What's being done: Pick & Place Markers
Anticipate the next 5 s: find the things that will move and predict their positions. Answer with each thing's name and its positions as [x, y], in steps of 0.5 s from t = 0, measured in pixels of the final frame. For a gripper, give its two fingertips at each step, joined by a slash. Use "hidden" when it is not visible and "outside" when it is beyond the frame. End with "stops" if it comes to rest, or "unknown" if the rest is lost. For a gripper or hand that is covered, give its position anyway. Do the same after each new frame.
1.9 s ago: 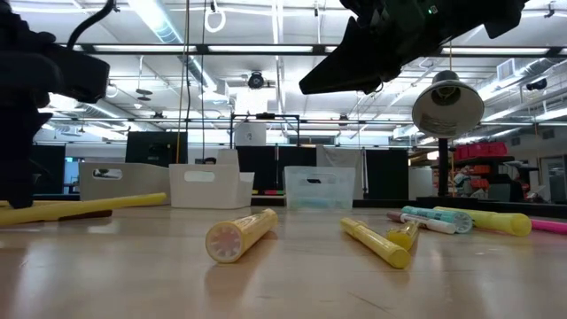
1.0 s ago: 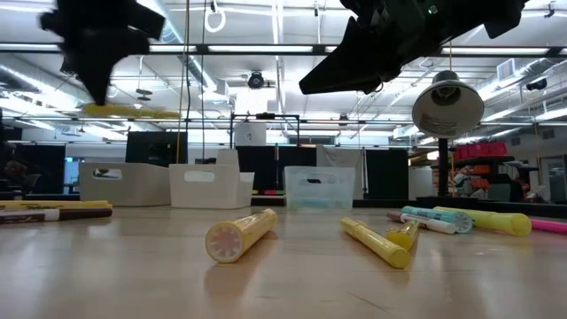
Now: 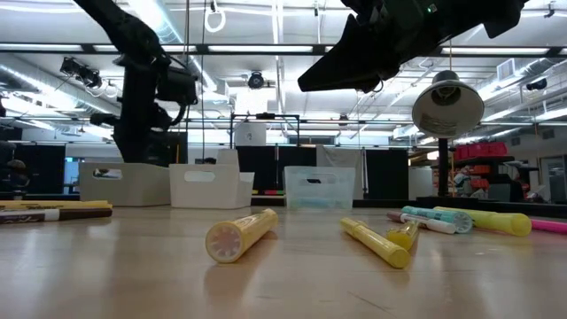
dark brown marker: hidden hidden hidden hidden hidden hidden [68, 212] [211, 131] hidden hidden hidden
robot's left gripper: [131, 169]/[131, 169] [128, 185]/[129, 186] [127, 169]/[139, 174] [181, 111]/[184, 105] outside outside [132, 202]/[127, 203] [251, 101]/[254, 100] [224, 182]/[226, 182] [220, 184]/[230, 182] [249, 108]/[257, 99]
robot's right gripper: [301, 84]/[301, 87] [301, 84]/[301, 86] [301, 84]/[302, 87] [302, 84]/[303, 88] [297, 76]/[298, 79] [294, 68]/[294, 71] [297, 76]/[297, 79] [308, 91]/[308, 94] [306, 95]/[306, 97] [310, 98]/[310, 100] [403, 80]/[402, 84]

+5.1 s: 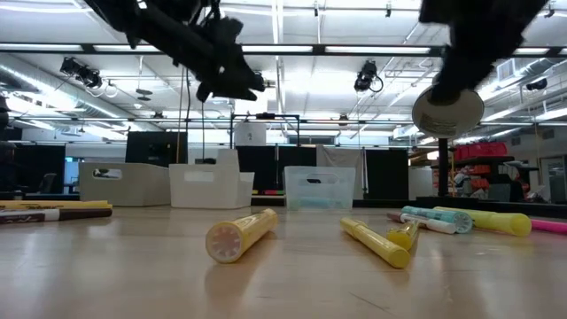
thick yellow highlighter: [485, 220] [485, 220] [488, 219] [440, 184] [366, 131] [316, 154] [320, 179] [329, 189] [330, 200] stops
pink highlighter: [542, 225] [542, 225] [542, 224] [532, 223] [516, 222] stops
teal highlighter: [439, 218] [439, 218] [431, 217] [410, 216] [383, 215] stops
yellow highlighter with clip cap: [404, 236] [404, 236] [409, 236] [420, 236] [434, 235] stops
white marker with dark red cap: [422, 222] [422, 222] [414, 222] [392, 222] [361, 222] stops
robot's left gripper: [256, 99]/[263, 90] [271, 110]/[280, 107] [276, 111]/[286, 107] [277, 110]/[287, 107] [276, 110]/[286, 106] [262, 88]/[271, 87] [259, 93]/[268, 93] [259, 94]/[268, 93] [260, 91]/[269, 90] [260, 87]/[269, 85] [259, 84]/[268, 81]
robot's right gripper: [431, 100]/[430, 104] [453, 172]/[455, 183] [454, 226]/[461, 229] [444, 202]/[447, 204] [350, 131]/[354, 133] [307, 152]/[310, 153] [307, 178]/[312, 179] [317, 184]/[322, 185] [319, 187]/[327, 189] [309, 151]/[319, 155] [374, 70]/[375, 74]

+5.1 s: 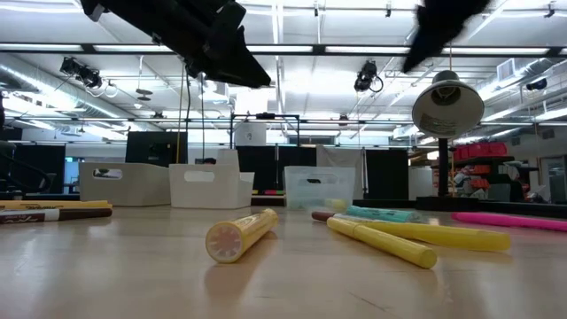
pink highlighter: [516, 222] [516, 222] [507, 221] [477, 200] [416, 45] hidden hidden hidden hidden hidden hidden
robot's left gripper: [259, 83]/[268, 80] [259, 85]/[269, 83] [265, 87]/[273, 83] [281, 77]/[286, 69] [301, 31]/[304, 20] outside outside outside outside outside [208, 55]/[211, 55]
robot's right gripper: [404, 71]/[403, 75] [522, 198]/[527, 198] [516, 240]/[515, 237] [490, 223]/[489, 222] [375, 22]/[374, 24] outside outside outside outside outside [329, 7]/[329, 18]

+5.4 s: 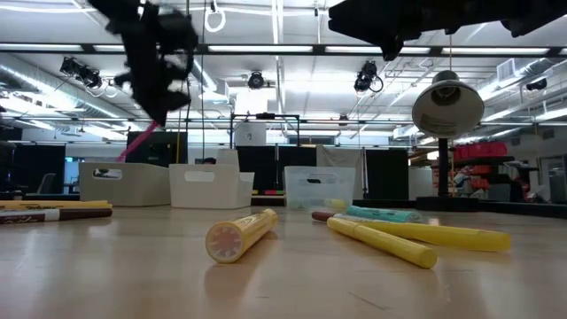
brown marker with white band: [51, 215] [51, 215] [51, 215] [51, 215] [51, 215] [51, 215] [51, 215] [51, 215] [52, 216] [53, 217] [85, 202]
robot's left gripper: [160, 123]/[163, 124] [145, 157]/[150, 159] [140, 180]/[145, 183] [141, 155]/[154, 162] [203, 99]/[213, 98] [130, 118]/[124, 101] [21, 158]/[13, 133] [61, 184]/[30, 175] [77, 195]/[59, 197] [79, 214]/[65, 219] [105, 225]/[103, 226]

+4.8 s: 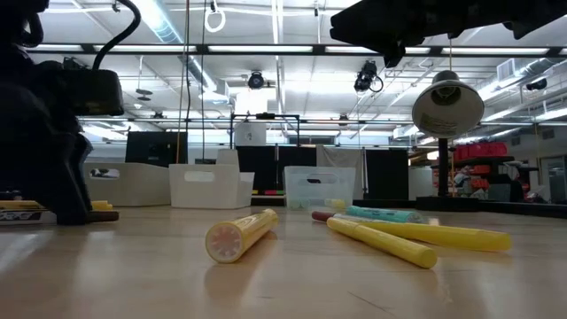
brown marker with white band: [53, 217] [133, 180] [213, 144] hidden hidden hidden hidden hidden hidden hidden hidden
teal highlighter: [383, 215] [383, 215] [383, 215] [383, 215] [383, 215] [383, 215] [383, 215] [388, 216] [407, 216] [393, 208] [342, 178]
white marker with dark red cap: [361, 222] [361, 222] [361, 222] [361, 222] [361, 222] [361, 222] [361, 222] [362, 222] [365, 221] [373, 221] [376, 221]
robot's left gripper: [90, 222]/[84, 224] [191, 173]/[192, 172] [254, 107]/[257, 107] [233, 169]/[236, 170] [227, 180]/[232, 180] [229, 163]/[241, 161] [251, 103]/[259, 97] [256, 120]/[265, 116] [261, 126]/[270, 122] stops
robot's right gripper: [332, 24]/[331, 34] [332, 25]/[331, 35] [332, 26]/[331, 36] [328, 34]/[328, 43] [328, 35]/[328, 44] [329, 40]/[329, 49] [345, 91]/[346, 100] [369, 184]/[371, 190] [381, 230]/[383, 225] [369, 208]/[371, 208] [309, 132]/[312, 134]

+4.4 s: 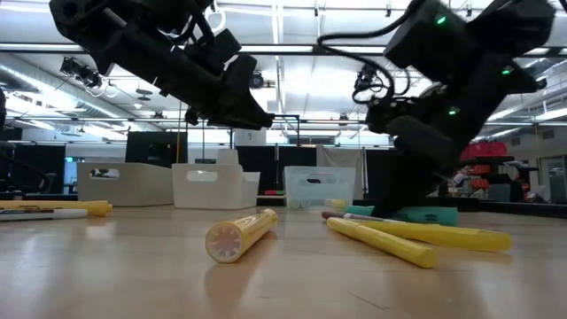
teal highlighter: [403, 214] [352, 184] [313, 164] [318, 187] [312, 203] stops
thin white marker with black label: [37, 214] [37, 214] [37, 214] [37, 214] [37, 214] [37, 214] [37, 214] [37, 214] [43, 210] [74, 189] [164, 149]
robot's left gripper: [261, 126]/[270, 123] [260, 128]/[269, 125] [260, 128]/[269, 125] [260, 128]/[269, 125] [262, 118]/[270, 116] outside outside outside outside outside [143, 154]/[145, 153]
robot's right gripper: [381, 228]/[382, 227] [310, 126]/[313, 127] [308, 172]/[311, 173] [306, 188]/[313, 190] [295, 146]/[308, 151] [334, 73]/[341, 80] [394, 104]/[394, 122] [389, 87]/[387, 107] stops

